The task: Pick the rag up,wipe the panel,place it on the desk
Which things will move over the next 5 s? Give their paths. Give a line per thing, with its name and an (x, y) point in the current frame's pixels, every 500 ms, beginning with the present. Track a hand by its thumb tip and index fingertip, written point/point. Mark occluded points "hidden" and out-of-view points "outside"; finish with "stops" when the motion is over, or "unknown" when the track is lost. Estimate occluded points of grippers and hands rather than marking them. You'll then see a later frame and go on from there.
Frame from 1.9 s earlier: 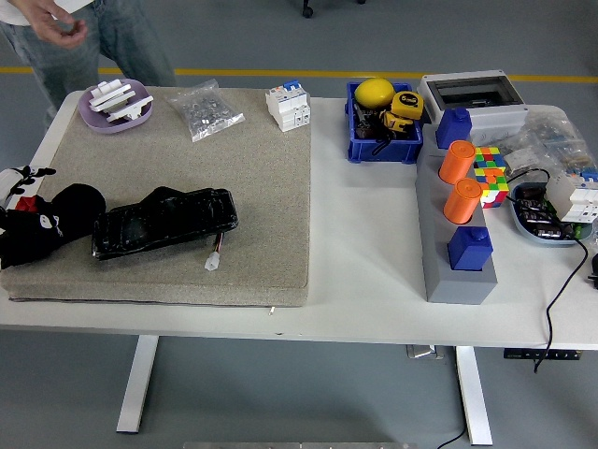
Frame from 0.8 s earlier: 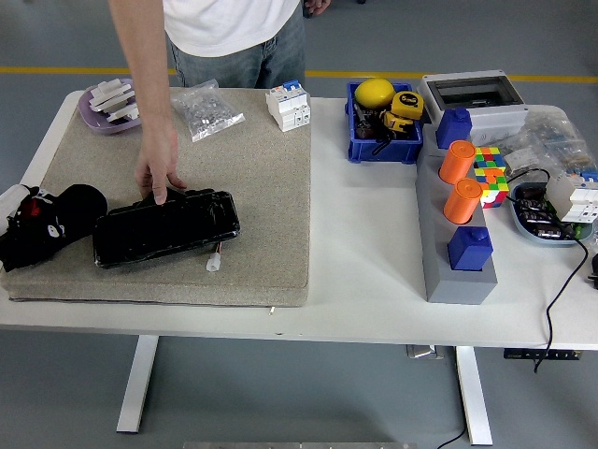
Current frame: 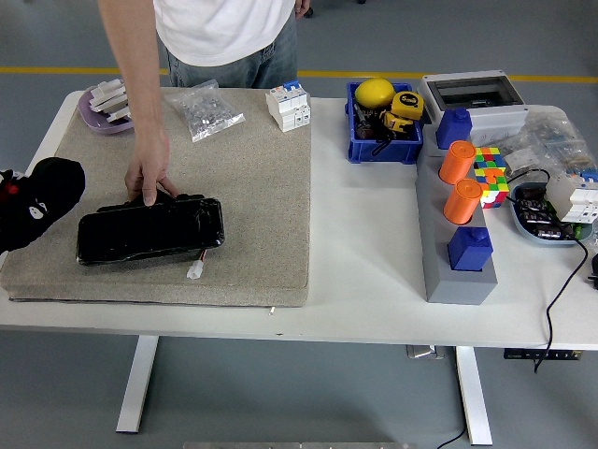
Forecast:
black rag with red patch: (32, 205) (45, 219) (68, 232) (116, 232) (164, 227) (186, 227) (153, 230) (118, 233) (81, 235) (73, 236) (115, 233)
robot hand: (51, 211)/(32, 181) (64, 229)/(44, 194) (89, 240)/(66, 205) (136, 241)/(116, 204) (183, 238)/(171, 199) (206, 239)/(196, 201) (173, 241)/(159, 202) (138, 243)/(119, 204) (102, 245)/(80, 207) (95, 246)/(73, 207) (135, 243)/(118, 204)

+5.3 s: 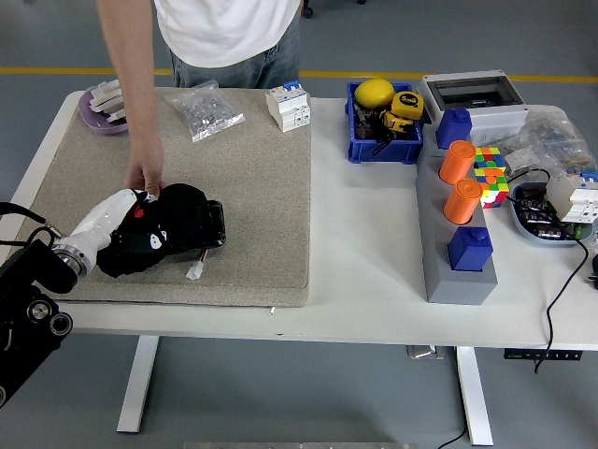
black rag with red patch: (152, 230) (185, 230) (184, 231) (148, 233) (106, 235) (76, 237) (88, 232) (134, 230) (180, 229) (191, 229) (157, 226)
robot hand: (172, 241)/(160, 201) (205, 244)/(197, 203) (204, 245)/(196, 204) (168, 245)/(154, 204) (127, 246)/(107, 206) (97, 248)/(76, 208) (109, 243)/(91, 203) (155, 242)/(142, 202) (200, 243)/(191, 201) (211, 243)/(203, 202) (177, 240)/(164, 199)

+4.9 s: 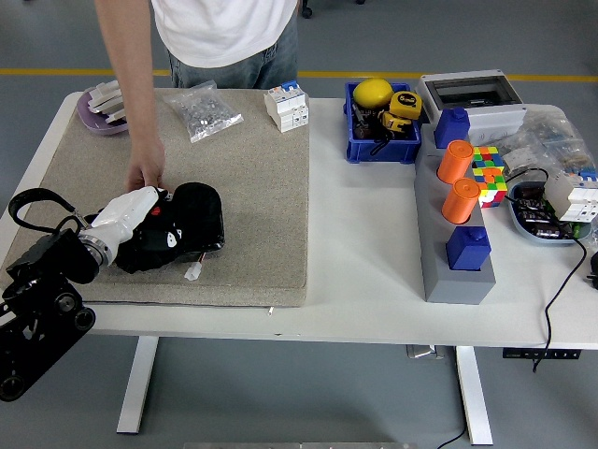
black rag with red patch: (167, 226) (117, 226) (72, 230) (41, 225) (45, 208) (42, 206) (45, 215) (48, 223) stops
robot hand: (187, 240)/(176, 199) (137, 238)/(119, 198) (94, 240)/(73, 201) (61, 233)/(40, 196) (66, 215)/(45, 181) (64, 213)/(45, 178) (65, 221)/(48, 186) (60, 223)/(48, 191) (55, 204)/(45, 175) (53, 161)/(38, 128) (55, 115)/(29, 79)
human hand on the left: (151, 202)/(175, 195) (148, 203)/(174, 197) (148, 201)/(177, 196) (154, 188)/(179, 188) (169, 129)/(181, 146) outside outside outside outside outside outside
human hand on the right: outside outside outside outside (296, 26)/(303, 31) (235, 56)/(249, 67) outside outside outside outside outside

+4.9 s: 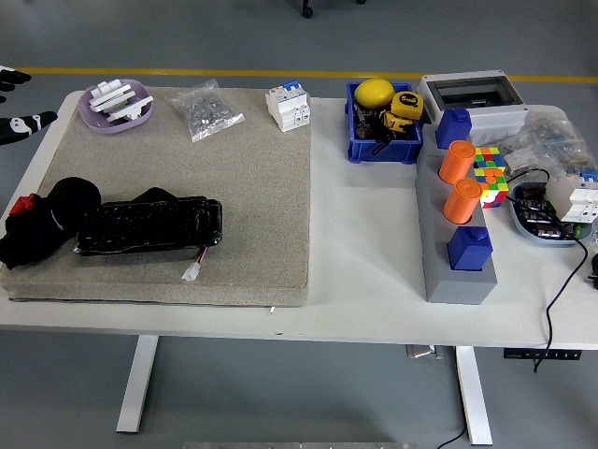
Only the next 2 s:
robot hand: (57, 115)/(31, 78) (49, 117)/(23, 86) (32, 123)/(4, 94) (36, 131)/(9, 102) (40, 133)/(15, 104)

